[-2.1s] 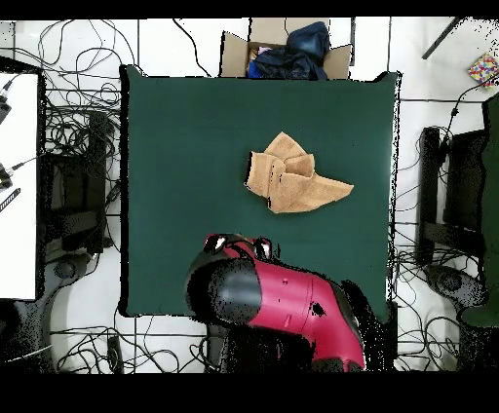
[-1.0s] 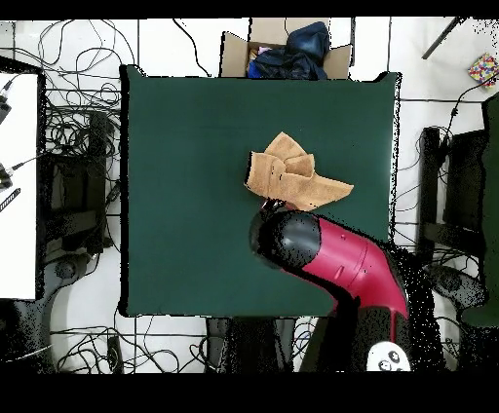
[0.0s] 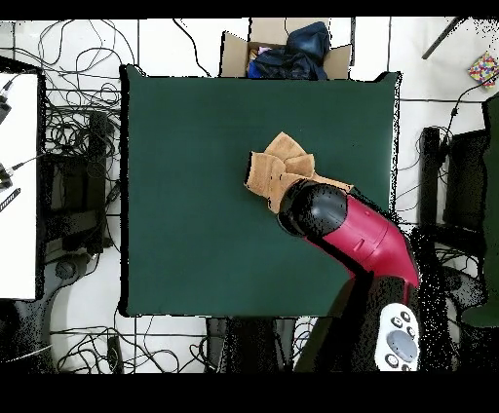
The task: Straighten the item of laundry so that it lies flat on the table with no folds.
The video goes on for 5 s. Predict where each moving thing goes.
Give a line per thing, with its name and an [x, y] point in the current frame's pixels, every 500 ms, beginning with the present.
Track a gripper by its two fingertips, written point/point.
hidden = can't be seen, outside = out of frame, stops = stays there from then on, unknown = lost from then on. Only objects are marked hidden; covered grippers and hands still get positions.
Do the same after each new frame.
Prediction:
gripper: [306, 195]/[318, 206] [304, 184]/[313, 198] [303, 181]/[309, 196] [304, 176]/[308, 191] [304, 178]/[308, 193] [297, 178]/[302, 193] [279, 180]/[285, 194] [283, 178]/[289, 192] [279, 174]/[286, 188] [274, 164]/[281, 177] [293, 151]/[300, 165]

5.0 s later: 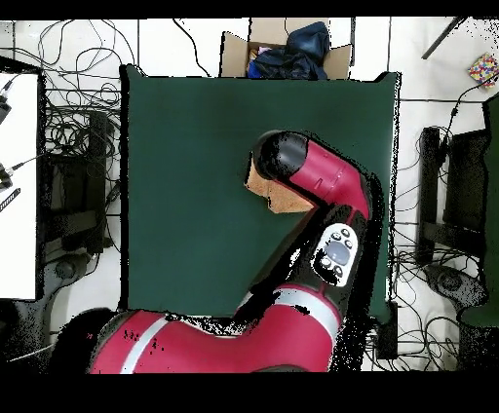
tan towel: [291, 178] [291, 178] [291, 178] [291, 178] [291, 178] [291, 178] [289, 178] [289, 178] [288, 178] [287, 177] [277, 169]
gripper: [293, 151]/[300, 165] [305, 155]/[312, 169] [309, 168]/[316, 181] [308, 179]/[315, 191] [310, 174]/[316, 187] [303, 173]/[308, 186] [292, 174]/[297, 187] [294, 186]/[294, 186] [296, 186]/[296, 186] [297, 181]/[297, 181] [287, 165]/[287, 165]

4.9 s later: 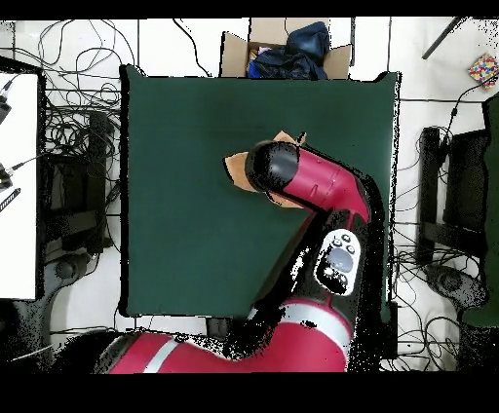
tan towel: [279, 172] [268, 161] [267, 165] [280, 197] [280, 224] [266, 243] [273, 262] [272, 272] [270, 269] [277, 263] [285, 248]
gripper: [289, 168]/[289, 168] [284, 169]/[284, 169] [284, 194]/[284, 194] [289, 223]/[289, 223] [289, 250]/[289, 250] [278, 273]/[278, 273] [279, 293]/[279, 293] [281, 303]/[281, 303] [273, 313]/[273, 313] [284, 309]/[284, 309] [296, 292]/[296, 292]

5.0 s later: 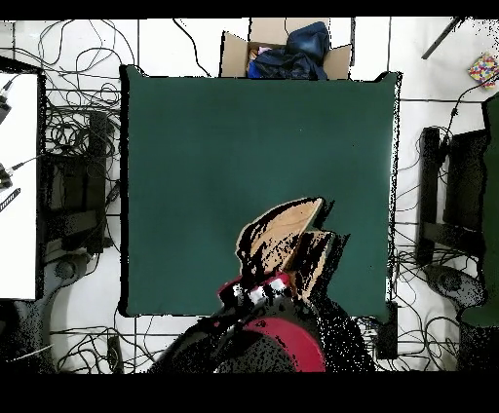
tan towel: [285, 248] [283, 244] [281, 245] [274, 251] [277, 273] [294, 294] [300, 306] [281, 259] [278, 256] stops
gripper: [297, 291]/[297, 291] [297, 291]/[297, 291] [296, 292]/[296, 292] [289, 298]/[289, 298] [294, 323]/[294, 323] [312, 344]/[312, 344] [320, 355]/[320, 355] [326, 334]/[339, 360] [302, 292]/[315, 315] [295, 255]/[308, 276] [301, 236]/[315, 256]

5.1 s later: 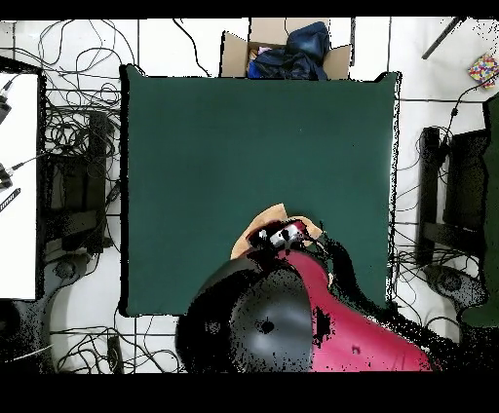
gripper: [303, 232]/[316, 252] [309, 205]/[321, 223] [306, 208]/[316, 224] [299, 207]/[309, 222] [296, 203]/[306, 217] [289, 205]/[299, 218] [262, 206]/[272, 219] [257, 206]/[267, 218] [276, 206]/[287, 218] [280, 214]/[291, 226] [252, 226]/[264, 239]

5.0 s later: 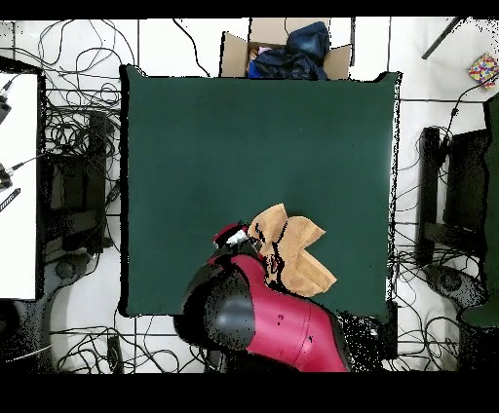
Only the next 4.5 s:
gripper: [251, 226]/[263, 239] [257, 220]/[269, 232] [264, 229]/[275, 240] [258, 237]/[268, 247] [254, 236]/[264, 245] [241, 240]/[251, 248] [231, 241]/[241, 249] [224, 232]/[235, 239] [227, 225]/[239, 233] [232, 217]/[244, 225]

